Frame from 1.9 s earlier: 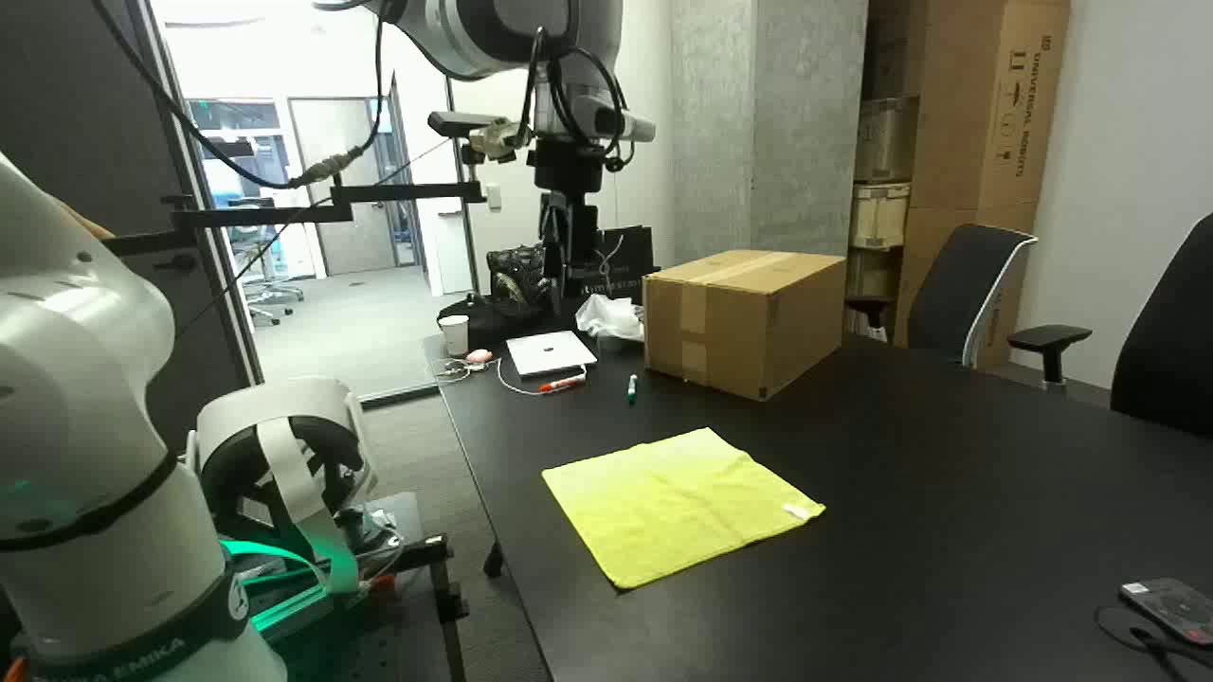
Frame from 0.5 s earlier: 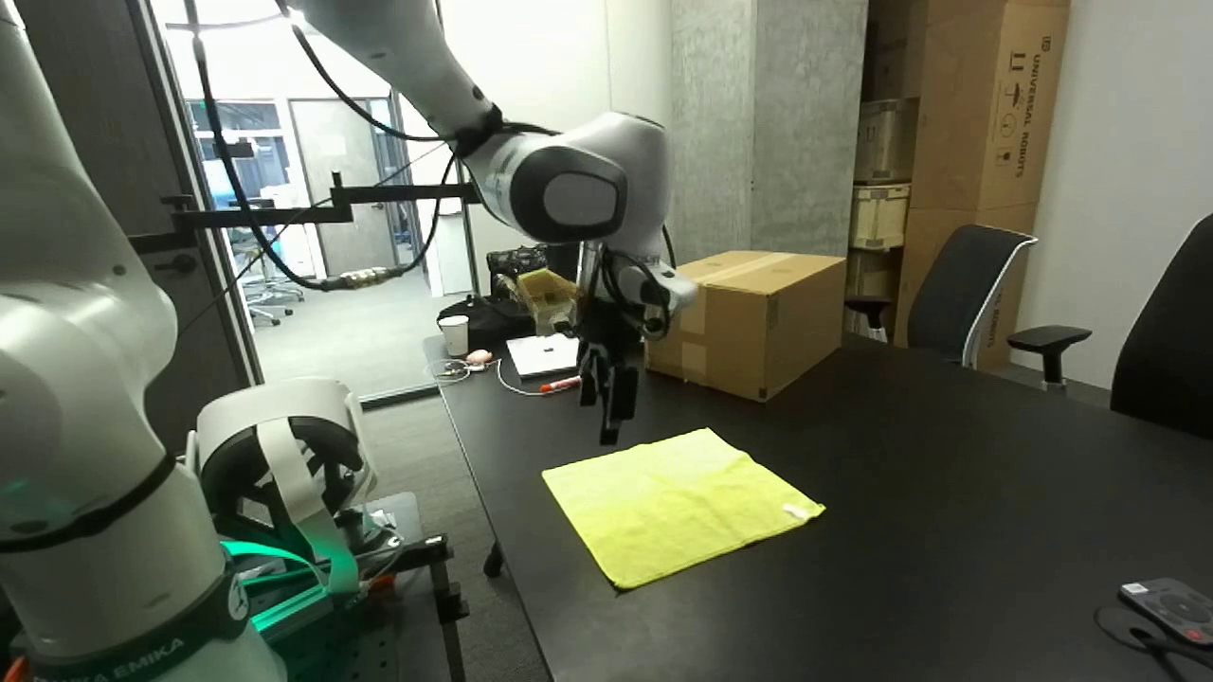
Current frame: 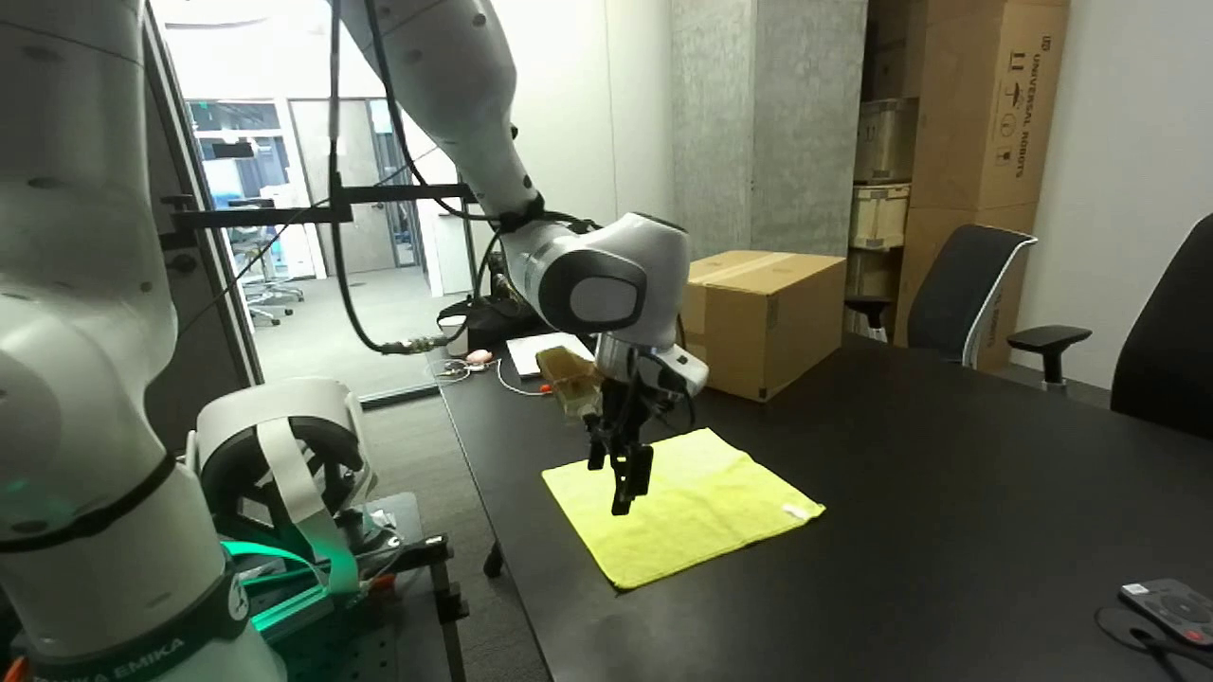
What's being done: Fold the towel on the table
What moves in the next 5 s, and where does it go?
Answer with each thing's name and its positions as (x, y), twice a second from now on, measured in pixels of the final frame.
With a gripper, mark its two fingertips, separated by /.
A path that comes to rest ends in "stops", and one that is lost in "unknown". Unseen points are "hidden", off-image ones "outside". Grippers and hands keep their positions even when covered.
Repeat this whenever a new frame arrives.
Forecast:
yellow towel: (677, 502) (677, 502) (677, 502) (677, 502) (677, 502) (677, 501) (677, 500) (677, 498) (679, 496) (685, 491) (698, 490)
gripper: (620, 512)/(596, 472) (644, 550)/(617, 506) (654, 587)/(633, 537) (648, 595)/(629, 542) (639, 577)/(619, 526) (628, 576)/(608, 525) (621, 574)/(609, 539) (621, 554)/(619, 549) (623, 537)/(621, 532) (636, 507)/(634, 504) (687, 482)/(685, 479)

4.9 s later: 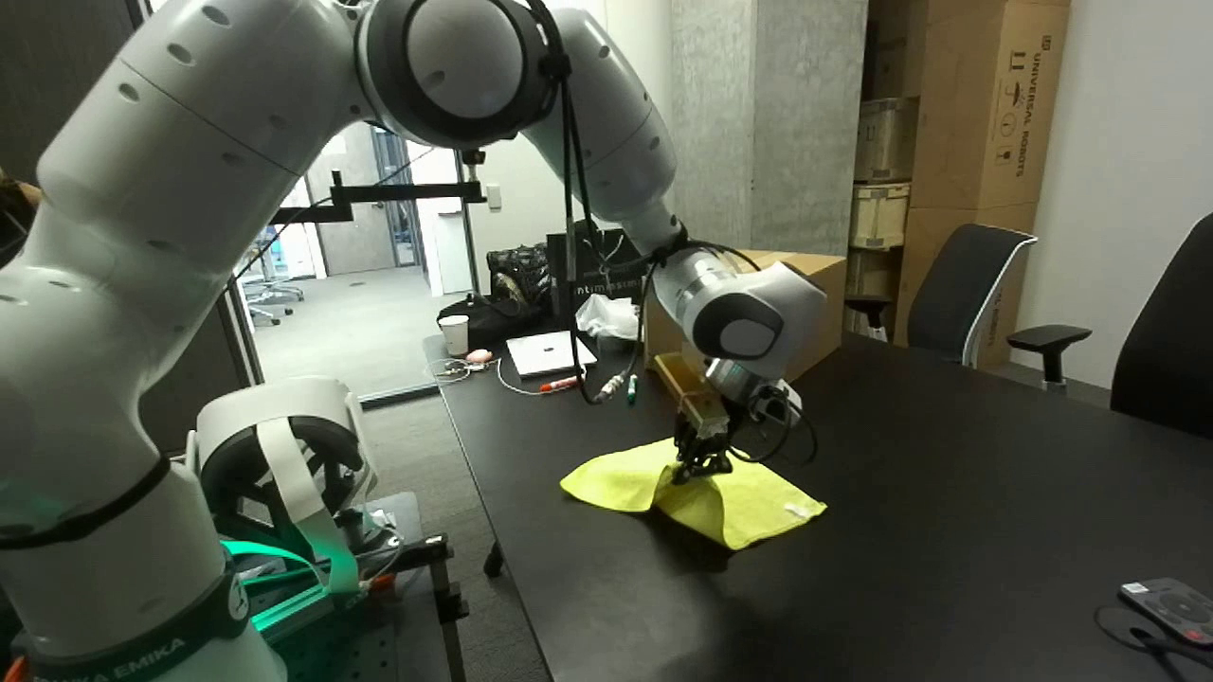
yellow towel: (696, 491) (715, 483) stops
gripper: (679, 486)/(677, 483) (727, 449)/(725, 446) (745, 445)/(743, 442) (772, 463)/(762, 443) (723, 464)/(700, 431) (659, 466)/(624, 436) (647, 451)/(605, 431) (632, 442)/(591, 425) (622, 465)/(581, 450) (617, 483)/(578, 468) (631, 491)/(592, 475)

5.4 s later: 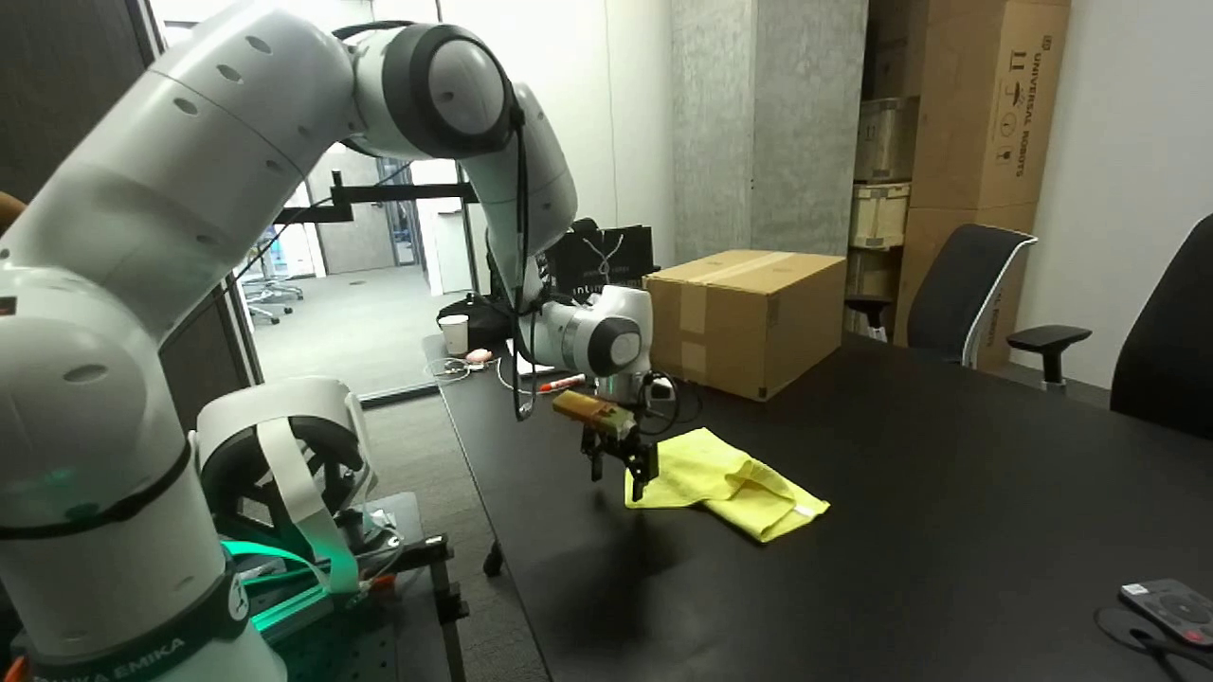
gripper: (637, 499)/(599, 481) (652, 501)/(614, 482) (649, 495)/(607, 478) (649, 503)/(606, 486) (637, 500)/(606, 488) (619, 497)/(614, 495) (617, 494)/(613, 492) (622, 469)/(618, 467) (653, 443)/(648, 442) (685, 423)/(681, 424) (688, 404)/(685, 405)

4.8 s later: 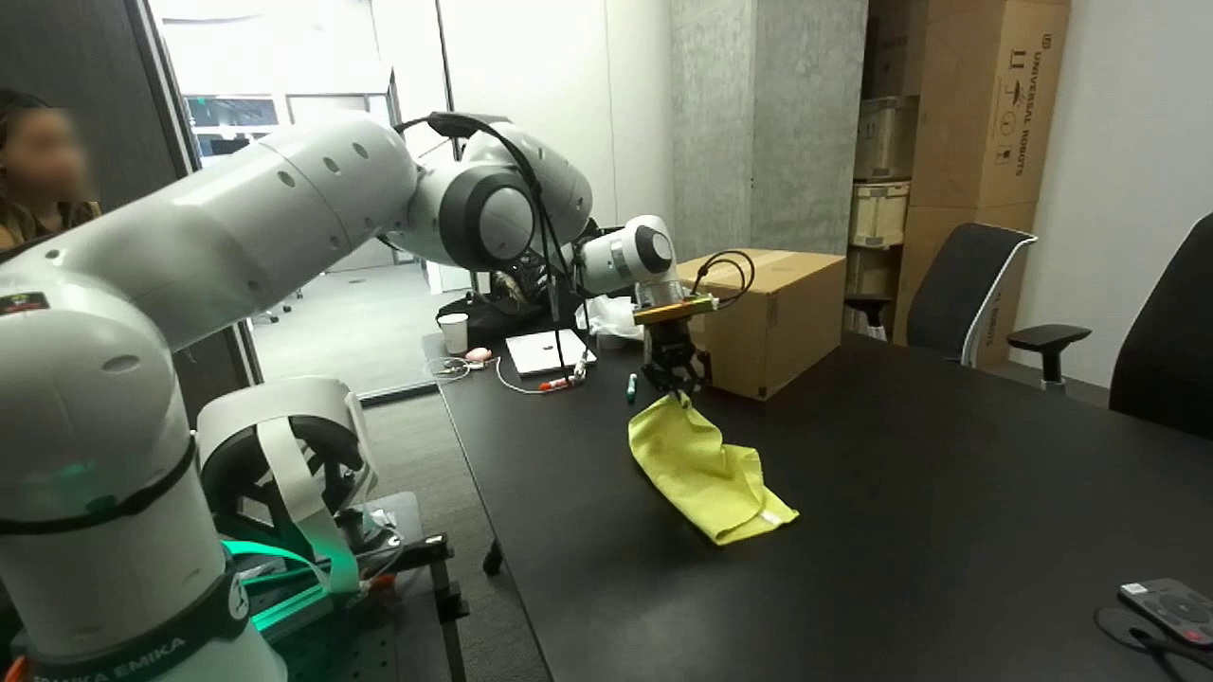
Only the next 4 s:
gripper: (691, 409)/(687, 410) (685, 406)/(680, 408) (702, 391)/(674, 397) (745, 401)/(696, 403) (774, 408)/(724, 398) (753, 374)/(715, 358) (731, 351)/(703, 335) (675, 348)/(652, 332) (592, 351)/(574, 332)

